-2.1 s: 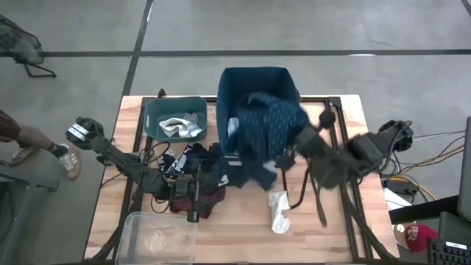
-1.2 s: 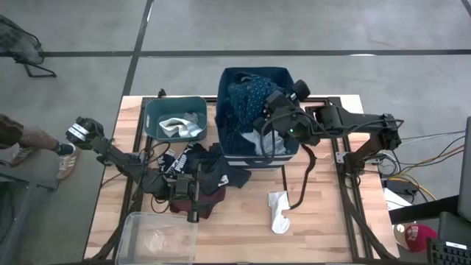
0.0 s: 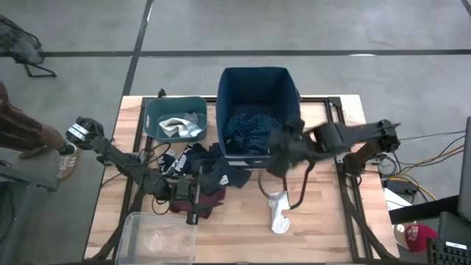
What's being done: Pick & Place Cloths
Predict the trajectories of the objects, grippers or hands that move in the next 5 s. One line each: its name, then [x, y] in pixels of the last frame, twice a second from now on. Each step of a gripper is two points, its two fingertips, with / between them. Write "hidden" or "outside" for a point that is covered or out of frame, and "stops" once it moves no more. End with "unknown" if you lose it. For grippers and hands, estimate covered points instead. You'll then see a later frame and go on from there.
white sock: [279, 212] [279, 212] [279, 212] [279, 212] [278, 210] [277, 210] [272, 208] [261, 199] [252, 201] stops
left gripper: [223, 204]/[224, 184] [224, 203]/[224, 183] [224, 203]/[224, 183] [224, 202]/[224, 183] [225, 201]/[225, 182] [227, 200]/[227, 181] [231, 197]/[230, 178] [243, 198]/[243, 179] [251, 199]/[252, 184] [248, 197]/[249, 189] [246, 195]/[246, 191]
right gripper: [265, 147]/[263, 165] [271, 195]/[268, 213] [276, 213]/[270, 229] [279, 215]/[272, 227] [277, 219]/[275, 221] [275, 218]/[273, 221] [272, 205]/[271, 208] [264, 197]/[263, 199] [255, 198]/[254, 200] [249, 191]/[248, 193] [250, 192]/[249, 196]

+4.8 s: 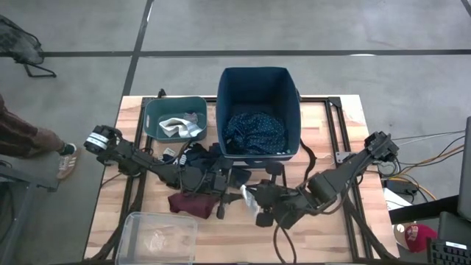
white sock: [250, 201] [249, 194] [232, 173] [202, 128] [189, 108] [187, 110] [188, 115] [189, 117] stops
left gripper: [247, 196]/[247, 191] [245, 193]/[245, 190] [229, 176]/[228, 173] [200, 133]/[198, 130] [188, 114]/[186, 112] [190, 118]/[183, 111] [194, 131]/[185, 119] [199, 152]/[196, 138] [203, 173]/[207, 157] [207, 181]/[211, 167] [208, 179]/[211, 170]
right gripper: [246, 186]/[245, 189] [256, 201]/[255, 205] [274, 206]/[272, 213] [275, 206]/[273, 214] [274, 205]/[272, 214] stops

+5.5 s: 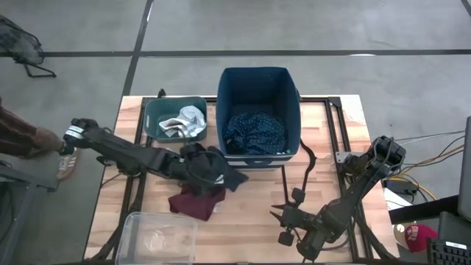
dark grey underwear: [219, 173] [199, 193] [180, 214] [175, 225] [174, 234] [173, 242] [173, 236] stops
left gripper: [210, 177]/[211, 174] [187, 195]/[188, 192] [164, 214]/[164, 211] [159, 228]/[160, 225] [159, 241]/[160, 238] [159, 254]/[160, 251] [162, 250]/[169, 236] [167, 245]/[173, 228] [181, 216]/[186, 199] [195, 187]/[200, 171] [189, 175]/[194, 158]
right gripper: [271, 205]/[269, 211] [274, 199]/[273, 203] [277, 193]/[277, 195] [284, 187]/[284, 188] [292, 180]/[292, 181] [300, 173]/[300, 174] stops

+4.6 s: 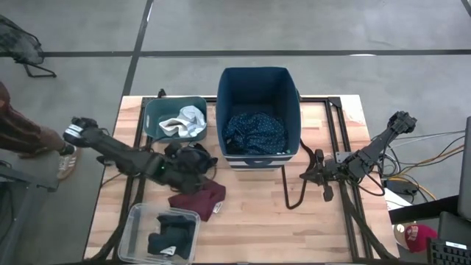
navy Puma underwear: [185, 161] [185, 161] [185, 162] [183, 162] [187, 166] [178, 192] [172, 219] [170, 234] stops
left gripper: [197, 181]/[202, 165] [187, 173]/[192, 157] [185, 166]/[187, 160] [183, 164]/[183, 161] [185, 169]/[186, 166] [169, 192]/[170, 189] [160, 212]/[161, 209] [159, 228]/[161, 225] [162, 233]/[164, 228] [165, 232]/[171, 219] [164, 233]/[171, 218]

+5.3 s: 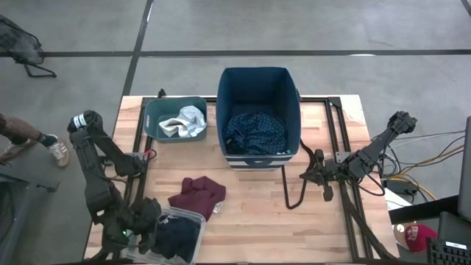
maroon underwear: [199, 198] [199, 198] [199, 198] [199, 198] [198, 198] [197, 198] [196, 196] [195, 194] [178, 217] [169, 235] [174, 237]
left gripper: [163, 233]/[170, 218] [177, 220]/[182, 204] [190, 207]/[194, 191] [196, 208]/[205, 191] [193, 204]/[200, 190] [194, 197]/[195, 194] [191, 194]/[192, 191] [188, 191]/[190, 187] [173, 213]/[174, 211] [162, 233]/[164, 230] [165, 240]/[170, 231]

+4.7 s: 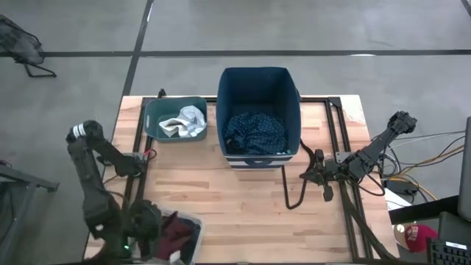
left gripper: [161, 236]/[163, 233] [167, 244]/[174, 230] [168, 247]/[177, 229] [176, 243]/[184, 223] [199, 217]/[201, 201] [199, 190]/[200, 186] [182, 176]/[182, 174] stops

